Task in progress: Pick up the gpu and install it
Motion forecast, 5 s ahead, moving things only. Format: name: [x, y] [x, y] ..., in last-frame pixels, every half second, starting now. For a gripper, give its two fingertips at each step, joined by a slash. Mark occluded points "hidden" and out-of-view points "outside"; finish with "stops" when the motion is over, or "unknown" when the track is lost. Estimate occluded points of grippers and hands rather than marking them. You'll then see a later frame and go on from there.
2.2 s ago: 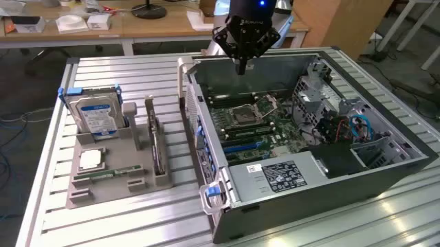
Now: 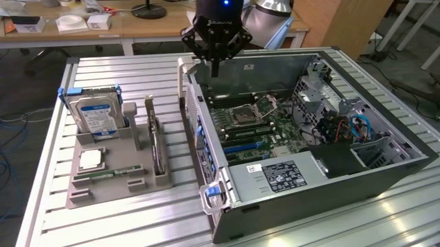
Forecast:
gripper: [214, 76]/[214, 76] [204, 77]/[204, 77] [193, 78]/[192, 78] [181, 79]/[181, 79] [170, 80]/[170, 80] [158, 81]/[158, 81] [145, 82]/[145, 82] [135, 83]/[135, 83] stops

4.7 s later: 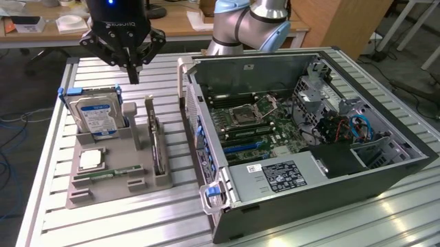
gripper: [135, 83]/[135, 83] [135, 83]/[135, 83] [139, 83]/[132, 84] [144, 83]/[126, 84] [145, 83]/[124, 85] [144, 86]/[123, 88] [145, 91]/[125, 93] [146, 97]/[126, 99] [147, 101]/[126, 104] [149, 104]/[128, 106] [151, 106]/[131, 108]

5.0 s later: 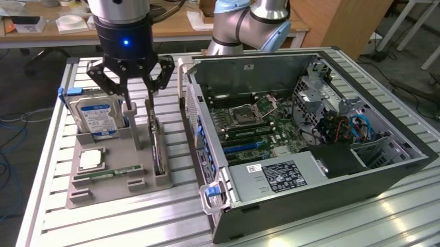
gripper: [151, 106]/[131, 108] [152, 108]/[133, 111] [153, 111]/[134, 114] [154, 116]/[134, 119] [155, 123]/[136, 126] [160, 126]/[141, 129] [162, 129]/[144, 132] [163, 132]/[145, 135] stops

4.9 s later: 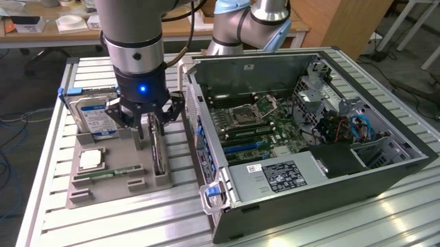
gripper: [162, 134]/[144, 137] [162, 134]/[143, 137] [162, 137]/[144, 140] [162, 140]/[144, 143] [162, 143]/[144, 146] [162, 145]/[145, 148] stops

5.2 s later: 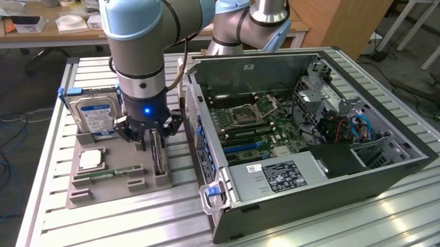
graphics card: [155, 140] [155, 140] [154, 141] [154, 141] [154, 141] [154, 140] [153, 137] [152, 133] [151, 130] [150, 124] [149, 117]
gripper: [163, 146]/[146, 149] [161, 147]/[148, 149] [158, 147]/[151, 149] [158, 147]/[151, 149] [158, 147]/[151, 149] [158, 147]/[151, 149] [158, 144]/[150, 145] [157, 139]/[149, 140] [157, 137]/[149, 138] [156, 131]/[148, 132] [155, 124]/[146, 125]

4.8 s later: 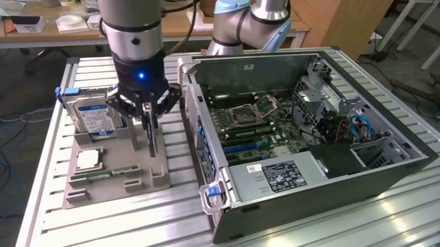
graphics card: [150, 120] [149, 113] [147, 105] [146, 97] [144, 89] [147, 83] [150, 78] [153, 72] [165, 72] [178, 72] [192, 73]
gripper: [155, 127]/[147, 128] [154, 120]/[146, 121] [153, 112]/[144, 113] [152, 103]/[142, 104] [150, 94]/[141, 95] [149, 85]/[139, 85] [148, 80]/[138, 81] [157, 79]/[147, 80] [169, 78]/[159, 79] [181, 77]/[172, 78] [194, 76]/[185, 76]

